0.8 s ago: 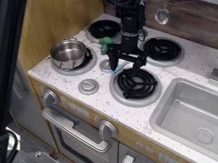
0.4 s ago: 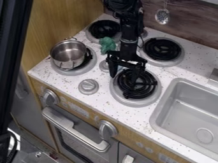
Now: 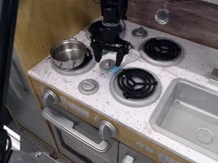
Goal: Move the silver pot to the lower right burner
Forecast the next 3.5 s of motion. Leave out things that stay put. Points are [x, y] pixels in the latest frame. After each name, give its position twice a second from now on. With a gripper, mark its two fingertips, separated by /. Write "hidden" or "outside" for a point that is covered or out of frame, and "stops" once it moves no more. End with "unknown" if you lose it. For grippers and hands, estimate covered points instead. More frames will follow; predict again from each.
silver pot: [68, 54] [69, 55] [69, 55] [68, 57] [79, 64] [117, 75] [131, 82] [137, 85]
black gripper: [98, 62]/[118, 66] [83, 53]/[102, 56] [80, 59]/[95, 62] [79, 63]/[87, 66] [93, 67]/[97, 67] [132, 83]/[137, 85] [147, 90]/[152, 93] [148, 90]/[158, 95]

